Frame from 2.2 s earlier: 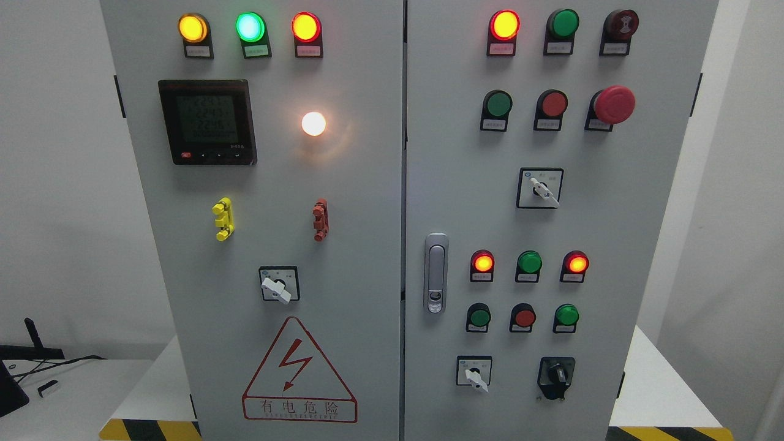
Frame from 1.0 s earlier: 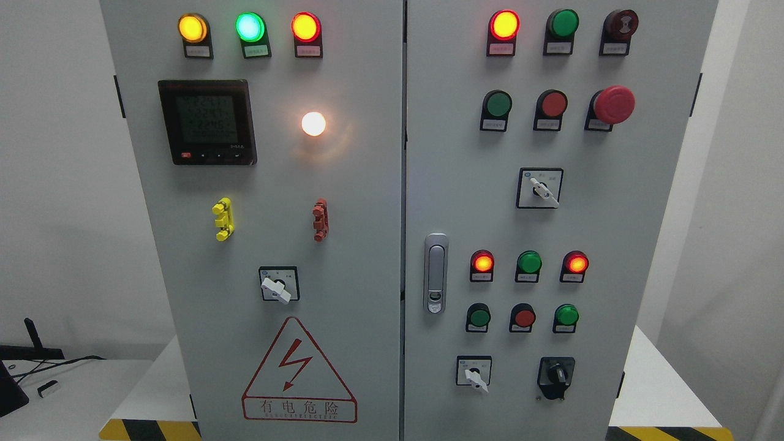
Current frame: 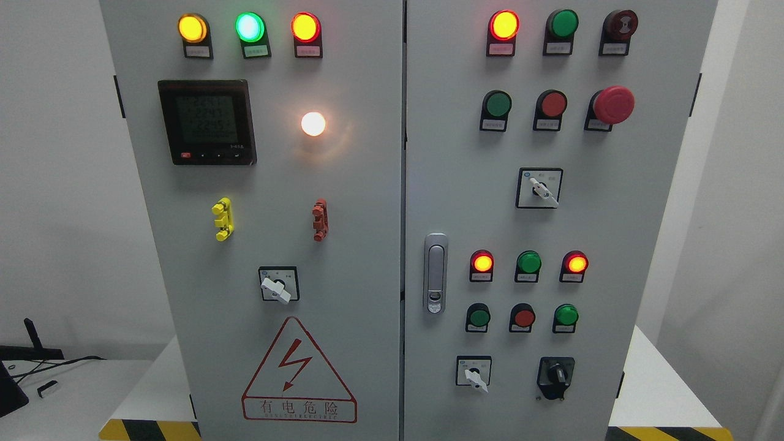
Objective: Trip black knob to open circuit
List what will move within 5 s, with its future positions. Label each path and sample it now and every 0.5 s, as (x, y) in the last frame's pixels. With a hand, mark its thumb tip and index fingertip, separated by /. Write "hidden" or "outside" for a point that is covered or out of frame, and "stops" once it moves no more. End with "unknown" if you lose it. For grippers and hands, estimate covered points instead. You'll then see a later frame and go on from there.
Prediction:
right robot hand: outside outside outside outside outside (644, 440)/(653, 432) (628, 430)/(636, 422) (611, 420)/(619, 411) (593, 414)/(601, 406) (576, 409)/(583, 401) (562, 404)/(568, 397)

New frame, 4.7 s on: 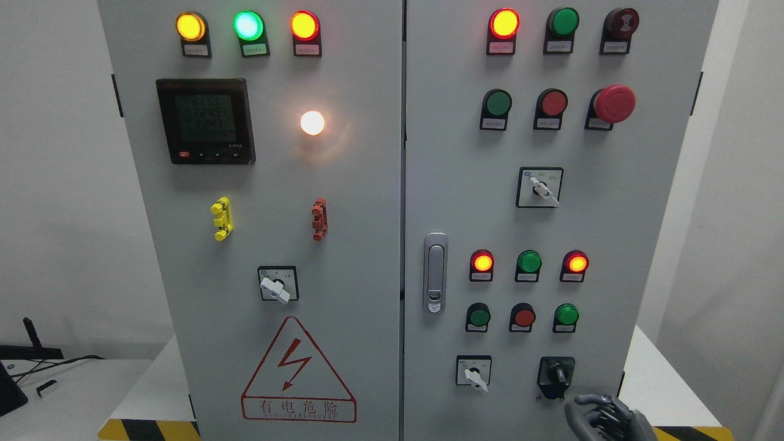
right robot hand: (568, 407)/(576, 399) (557, 403)/(563, 395) (551, 400)/(558, 394) (557, 400)/(562, 393) (559, 398)/(564, 391) (561, 395)/(567, 389) (559, 394)/(566, 388) (554, 394)/(561, 387) stops

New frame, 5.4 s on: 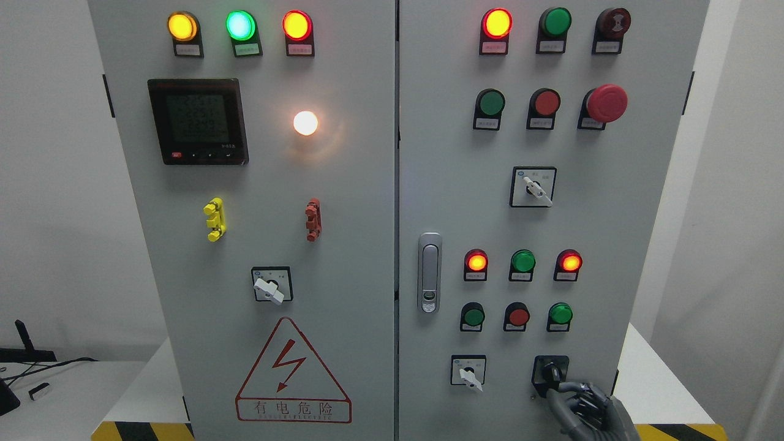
right robot hand: (550, 392)/(560, 387) (544, 394)/(556, 388) (538, 396)/(553, 388) (534, 396)/(551, 388) (542, 393)/(554, 386) (546, 392)/(556, 386) (548, 397)/(556, 390) (561, 409)/(567, 403) outside outside outside

